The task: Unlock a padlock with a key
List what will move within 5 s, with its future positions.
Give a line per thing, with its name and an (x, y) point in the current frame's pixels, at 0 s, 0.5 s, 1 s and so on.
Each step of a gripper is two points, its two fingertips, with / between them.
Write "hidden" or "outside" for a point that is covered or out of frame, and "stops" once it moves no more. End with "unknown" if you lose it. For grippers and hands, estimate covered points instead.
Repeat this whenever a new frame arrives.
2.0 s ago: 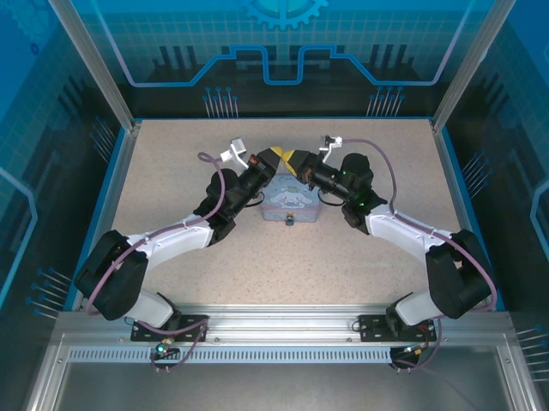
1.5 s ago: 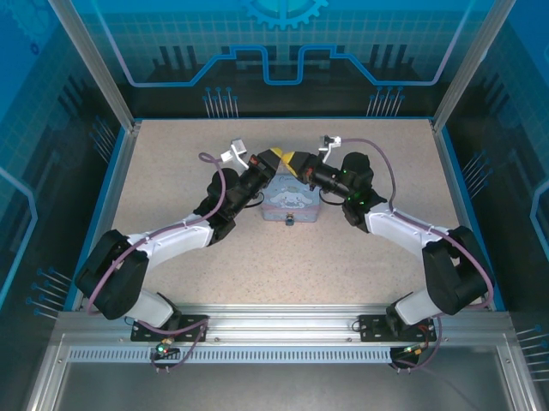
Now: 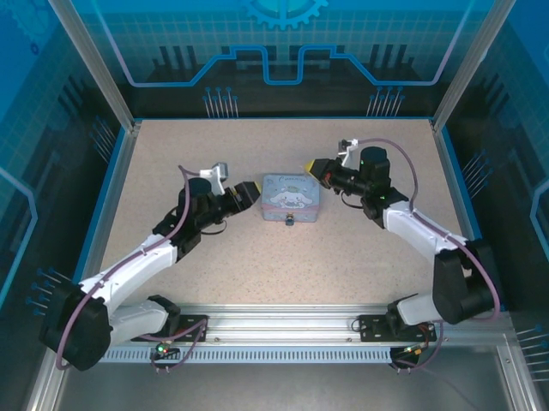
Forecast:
robot's left gripper: (246, 187)/(258, 182) (271, 220)/(285, 221) (279, 221)/(293, 224) (288, 210)/(302, 214) (295, 208)/(306, 209) (296, 209)/(306, 208) (298, 210)/(307, 208) (295, 209)/(304, 206) (297, 211)/(304, 207) stops
robot's right gripper: (308, 162)/(308, 162) (303, 169)/(303, 169) (305, 171)/(305, 171) (305, 176)/(305, 177) stops

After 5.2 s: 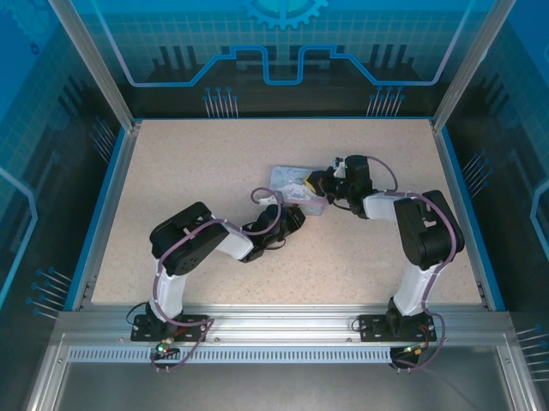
robot's left gripper: (300, 210)/(302, 209) (296, 208)/(298, 207) (290, 204)/(291, 202) (297, 193)/(298, 192) (295, 193)/(296, 191) (295, 188)/(295, 186) (295, 188)/(295, 186) (294, 192)/(294, 190) stops
robot's right gripper: (307, 176)/(307, 176) (315, 170)/(315, 170) (306, 210)/(306, 210) (309, 209)/(309, 209) (316, 200)/(316, 200) (315, 196)/(315, 196) (310, 197)/(310, 197) stops

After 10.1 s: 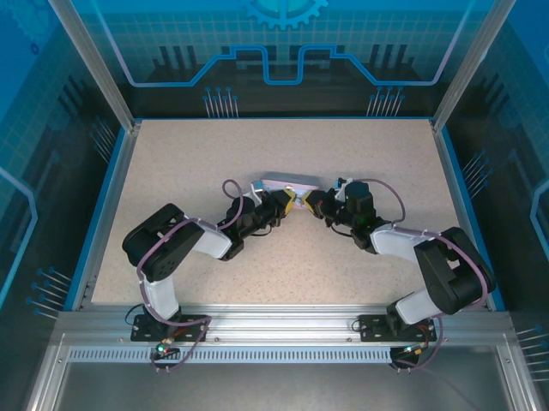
robot's right gripper: (305, 194)/(305, 194) (311, 198)/(311, 198) (313, 200)/(313, 200) (308, 196)/(308, 196) (309, 199)/(309, 199) (308, 196)/(308, 197) (307, 197)/(307, 197) (303, 194)/(303, 194) (300, 195)/(300, 195) (300, 195)/(300, 195) (294, 197)/(294, 197)

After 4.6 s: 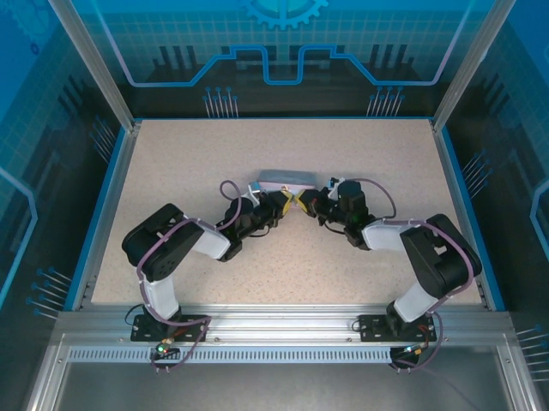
small blue padlock: (289, 199) (287, 202) (286, 204) (286, 206) (287, 210) (289, 213) (288, 214) hidden hidden hidden hidden
small silver key: (295, 201) (292, 205) (291, 207) (291, 210) (292, 214) (294, 218) hidden hidden hidden hidden hidden
robot's left gripper: (290, 193)/(290, 192) (287, 198)/(287, 196) (287, 201)/(288, 200) (287, 202)/(288, 201) (290, 207)/(290, 206) stops
robot's right gripper: (297, 193)/(297, 193) (294, 198)/(294, 198) (294, 202)/(294, 202) (294, 203)/(294, 204) (291, 195)/(296, 211) (299, 205)/(312, 213) (292, 212)/(306, 207) (289, 213)/(299, 206) (295, 223)/(304, 217) (297, 219)/(306, 213) (298, 216)/(304, 211)

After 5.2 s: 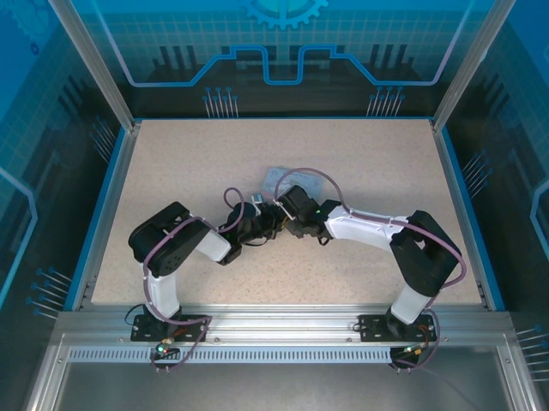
blue and pink tin box: (291, 193) (290, 193) (288, 193) (287, 192) (284, 184) (281, 179) stops
small blue padlock: hidden hidden hidden (286, 218) (286, 212) (286, 207) stops
robot's left gripper: (291, 208)/(291, 206) (290, 210)/(291, 208) (291, 211)/(291, 209) (286, 226)/(290, 218) (275, 220)/(281, 210) (253, 203)/(264, 192) (236, 177)/(255, 164) (226, 160)/(250, 148) (224, 155)/(248, 141) (229, 159)/(252, 146) (231, 160)/(254, 146)
robot's right gripper: (296, 216)/(301, 212) (297, 217)/(299, 215) (297, 216)/(308, 212) (290, 215)/(302, 214) (288, 200)/(300, 201) (291, 186)/(302, 190) (296, 198)/(310, 202) (294, 197)/(320, 199) (289, 203)/(308, 204) (287, 205)/(299, 206) (284, 203)/(295, 203)

